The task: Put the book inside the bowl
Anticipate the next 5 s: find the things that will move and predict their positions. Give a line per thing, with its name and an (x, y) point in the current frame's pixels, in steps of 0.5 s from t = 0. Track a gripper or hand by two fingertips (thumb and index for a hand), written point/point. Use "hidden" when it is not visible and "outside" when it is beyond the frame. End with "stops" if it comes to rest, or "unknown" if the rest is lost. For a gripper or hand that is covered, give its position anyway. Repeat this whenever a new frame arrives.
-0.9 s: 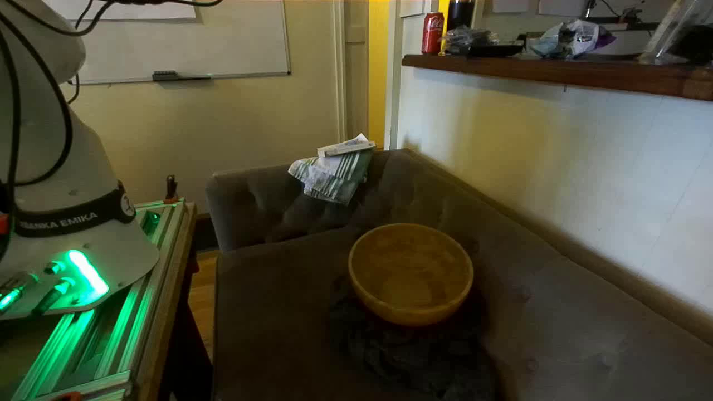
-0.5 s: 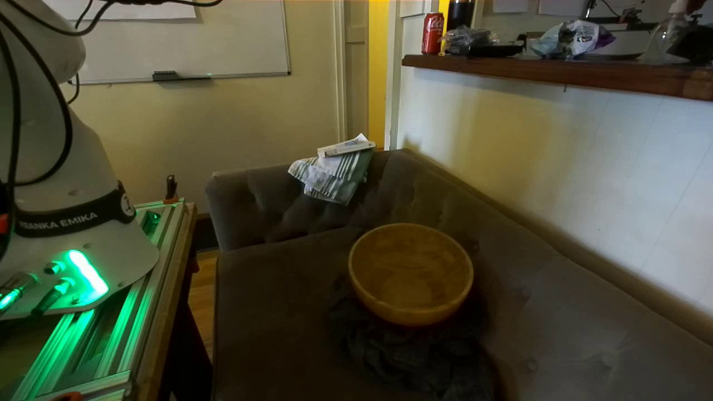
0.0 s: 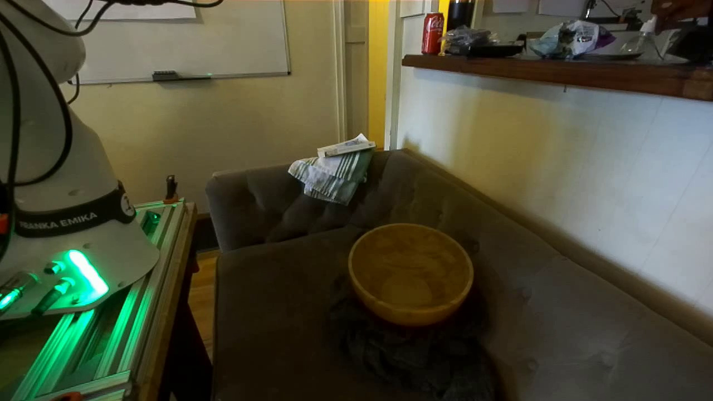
human hand: (657, 27)/(651, 17) (640, 32)/(636, 18) outside outside outside outside outside outside outside outside outside
gripper: outside (319, 41)/(298, 21) (317, 87)/(301, 70) (322, 89)/(307, 70) (316, 103)/(304, 79) (324, 122)/(312, 100) (335, 122)/(326, 98) (344, 145)/(337, 123) (344, 159)/(336, 138) (349, 154)/(342, 137) (349, 151)/(347, 144)

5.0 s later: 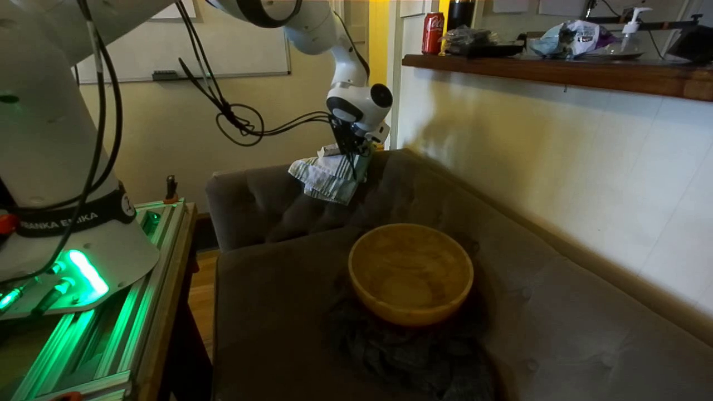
white paperback book: (351, 146) (356, 144) (397, 130) (400, 138) (420, 169) (424, 211) (412, 248) (401, 259) (402, 282) (402, 288) (402, 288)
gripper: (349, 151)/(347, 144) (357, 145)/(355, 140) (398, 129)/(397, 123) (399, 136)/(399, 131) (419, 159)/(419, 153) (422, 211)/(424, 205) (412, 237)/(416, 230) (397, 256)/(401, 249) (414, 274)/(427, 253) (416, 248)/(427, 221) (405, 253)/(405, 227)

